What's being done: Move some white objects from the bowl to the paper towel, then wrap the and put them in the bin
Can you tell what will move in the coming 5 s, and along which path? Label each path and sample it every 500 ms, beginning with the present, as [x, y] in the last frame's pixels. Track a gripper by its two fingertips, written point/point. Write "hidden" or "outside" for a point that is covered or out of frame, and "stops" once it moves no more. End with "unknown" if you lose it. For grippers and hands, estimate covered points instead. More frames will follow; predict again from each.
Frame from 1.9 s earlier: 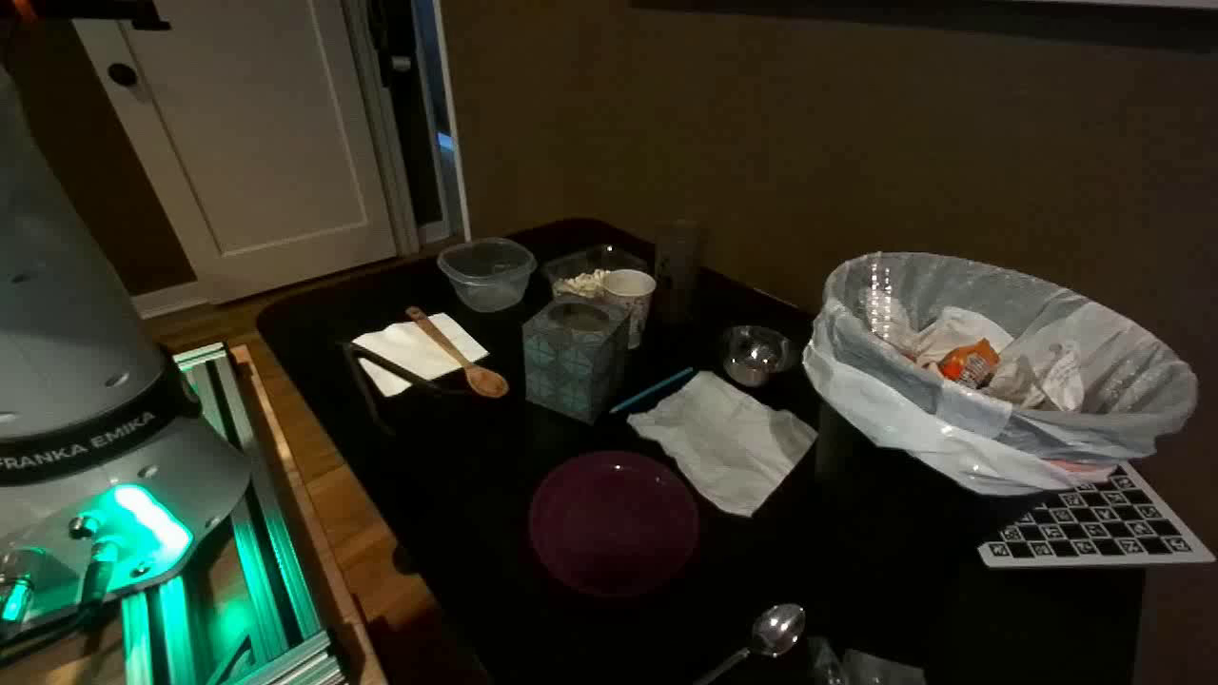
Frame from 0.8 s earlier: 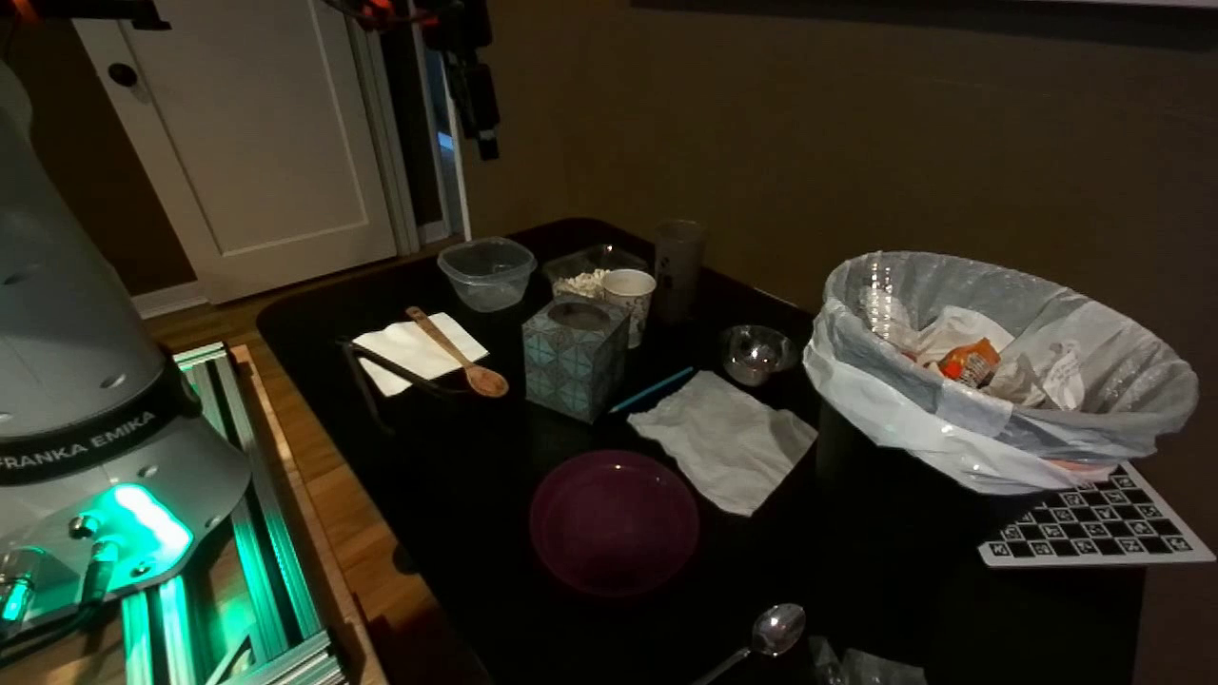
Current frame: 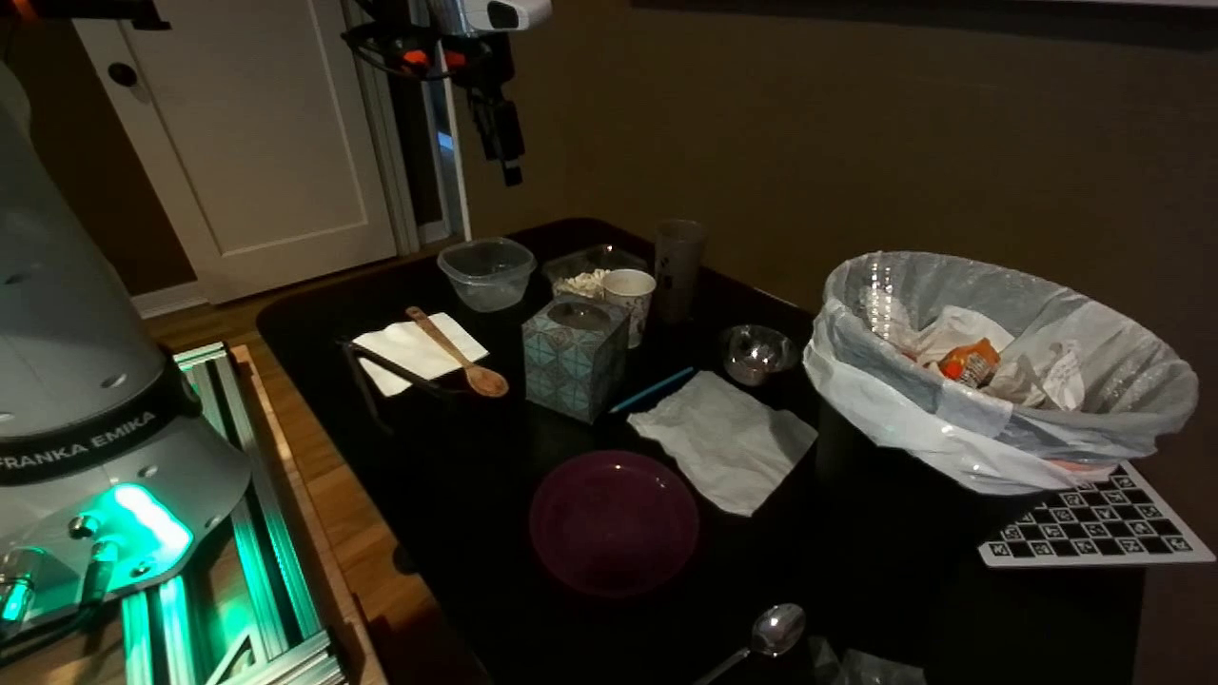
gripper: [516, 182]/[496, 159] [546, 193]/[511, 173] [570, 242]/[530, 225] [606, 262]/[568, 248] [605, 263]/[577, 253] [603, 266]/[596, 263] [598, 280]/[587, 276] [596, 285]/[586, 280] [591, 284]/[591, 284] [594, 279]/[594, 279] [602, 256]/[602, 256]

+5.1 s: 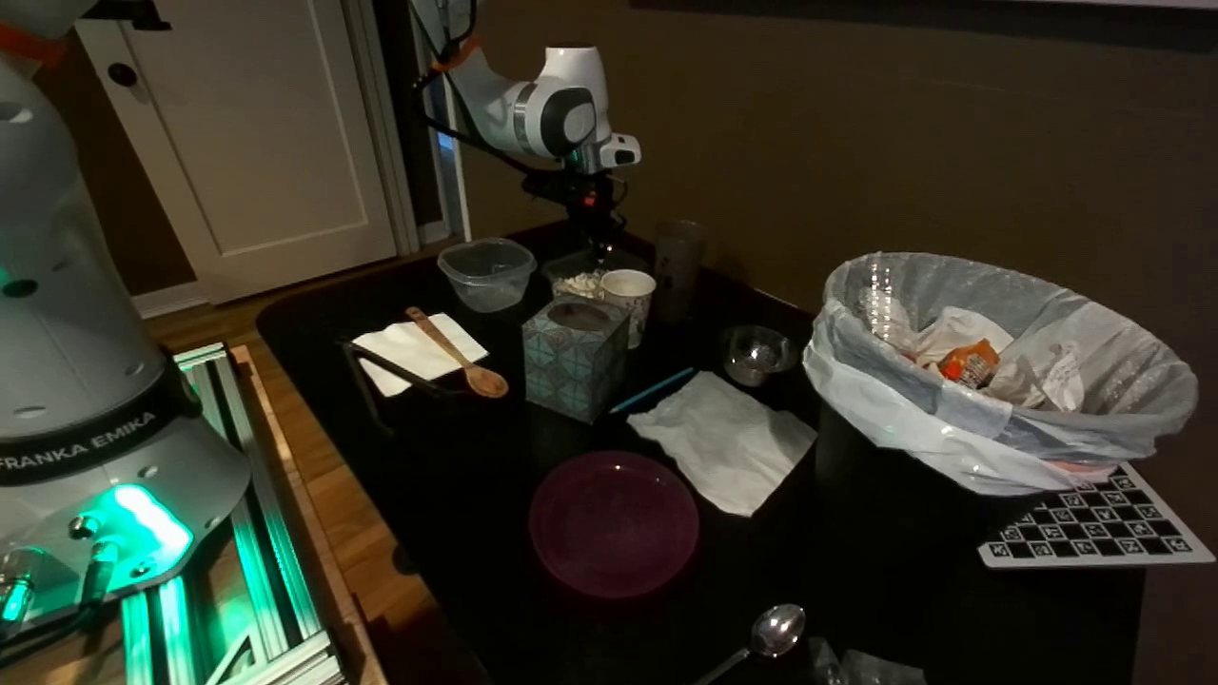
small white piece: [599, 264] [642, 238] [683, 253] [659, 327] [674, 360] [686, 366] [700, 375] [715, 392] [724, 405] stops
gripper: [603, 253]/[603, 253] [644, 229]/[643, 229] [686, 250]/[686, 250] [661, 320]/[661, 320] [675, 350]/[674, 349] [681, 364]/[680, 363] [708, 370]/[708, 370] [716, 385]/[715, 385] [733, 402]/[721, 384] [740, 399]/[723, 373] [736, 353]/[716, 328]

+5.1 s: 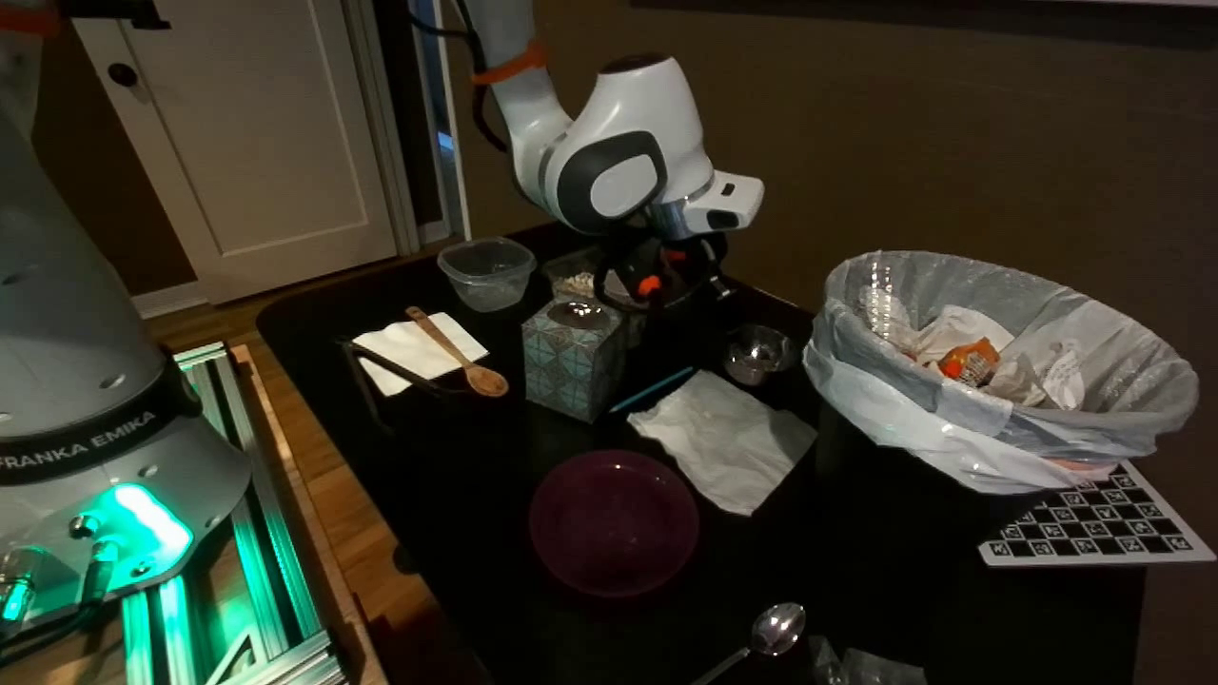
gripper: [732, 339]/[710, 312] [664, 243]/[635, 216] [609, 247]/[585, 220] [586, 264]/[570, 237] [593, 273]/[579, 248] [600, 281]/[588, 257] [603, 286]/[594, 268] [606, 283]/[603, 280] [610, 276]/[609, 274] [615, 241]/[614, 239] [632, 226]/[631, 224]

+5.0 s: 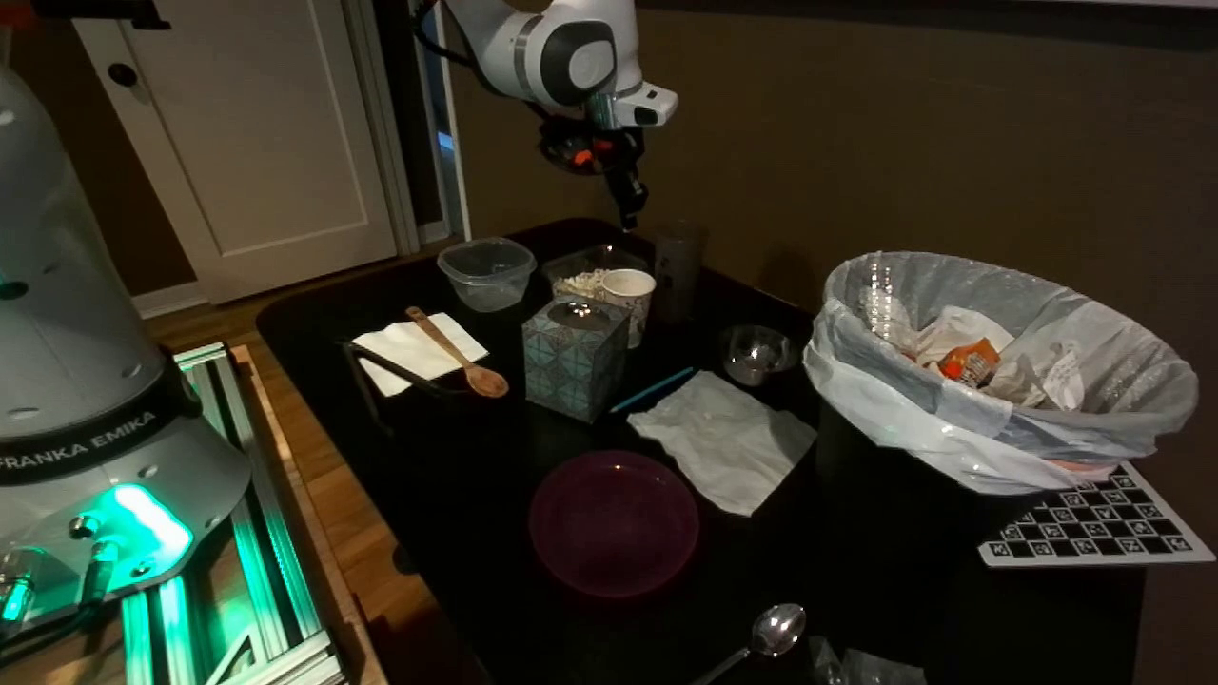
gripper: [632, 226]/[631, 224] [651, 244]/[649, 242] [682, 302]/[680, 300] [692, 373]/[689, 370] [705, 418]/[702, 416] [725, 430]/[722, 427] [742, 438]/[720, 411] [763, 453]/[728, 413] [746, 497]/[715, 450] [741, 515]/[714, 464] [742, 518]/[718, 465]

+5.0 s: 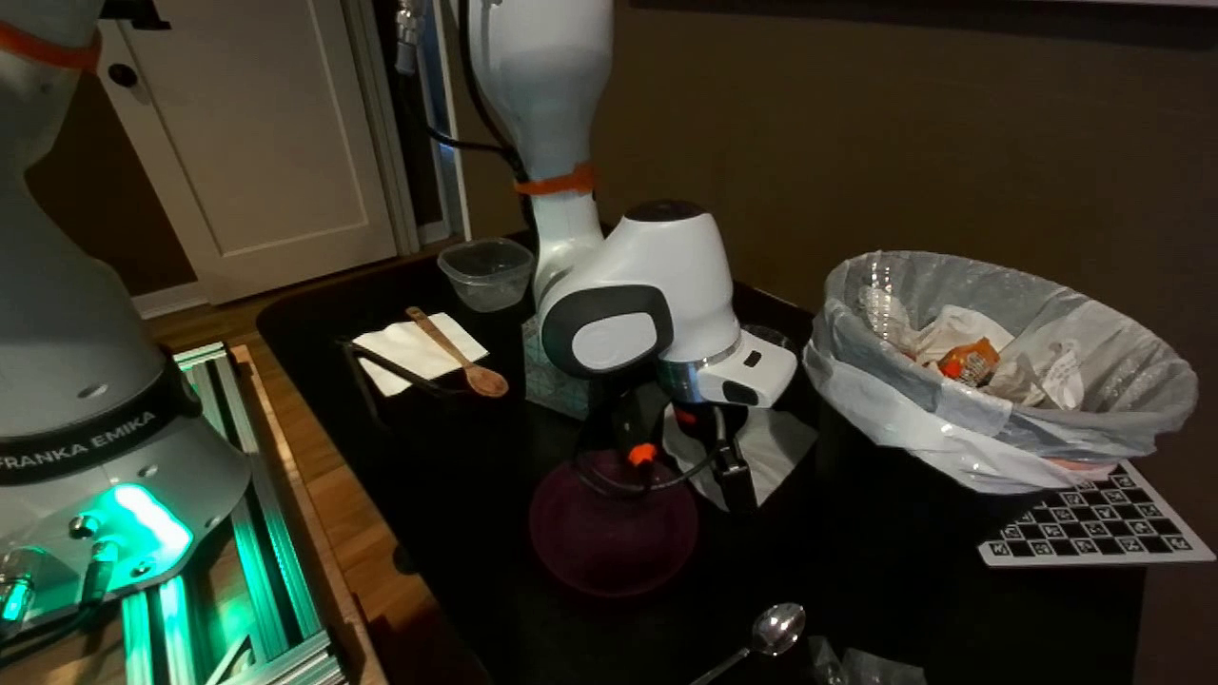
white paper towel: [727, 441] [734, 448] [739, 450] [733, 430] [724, 412] [715, 409] stops
gripper: [742, 518]/[718, 465] [748, 525]/[728, 479] [753, 501]/[745, 487] [752, 462]/[752, 461] [744, 406]/[744, 405] [708, 381]/[708, 380] [697, 384]/[697, 383] [710, 388]/[701, 377] [717, 394]/[691, 364] [717, 407]/[691, 375] [711, 420]/[691, 394]

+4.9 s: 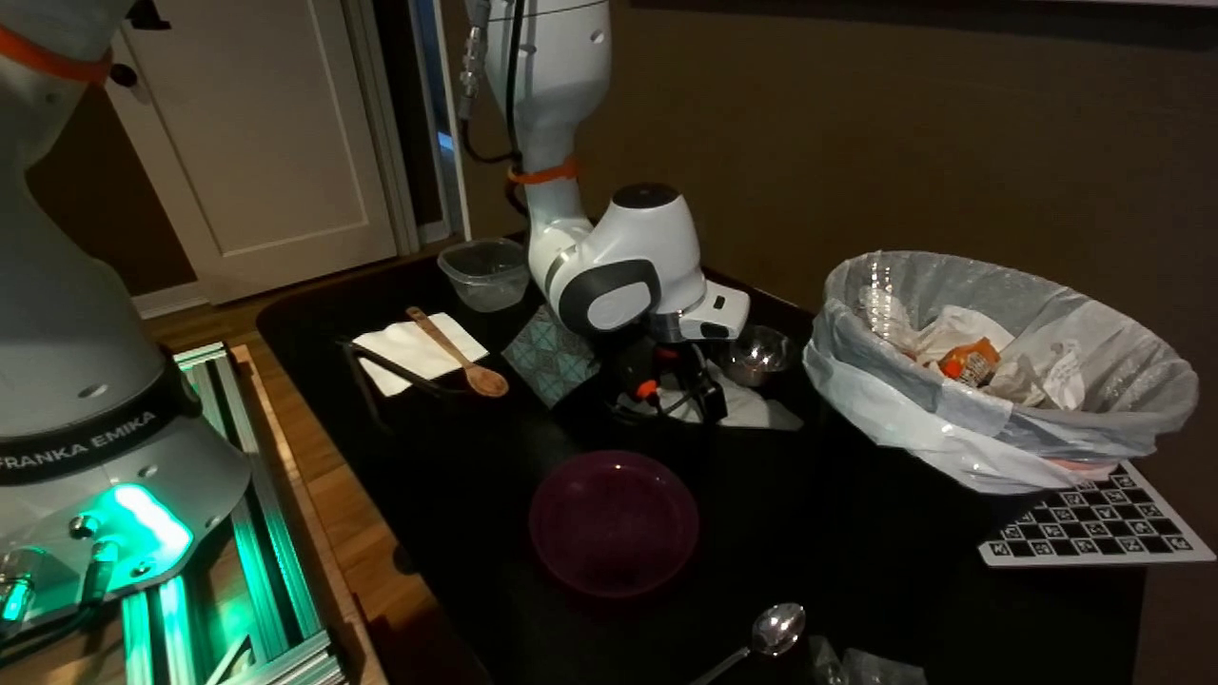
white paper towel: [710, 403] [717, 404] [724, 403] [730, 383] [724, 332] [723, 245] [791, 155] [931, 179] [1026, 255] [1039, 286] [1039, 298]
gripper: [711, 421]/[688, 392] [712, 414]/[706, 406] [715, 405]/[711, 401] [722, 384]/[718, 381] [715, 334]/[711, 331] [716, 250]/[712, 247] [764, 148]/[758, 146] [915, 172]/[907, 171] [1004, 269]/[995, 266] [1027, 291]/[995, 277] [1068, 256]/[998, 230]

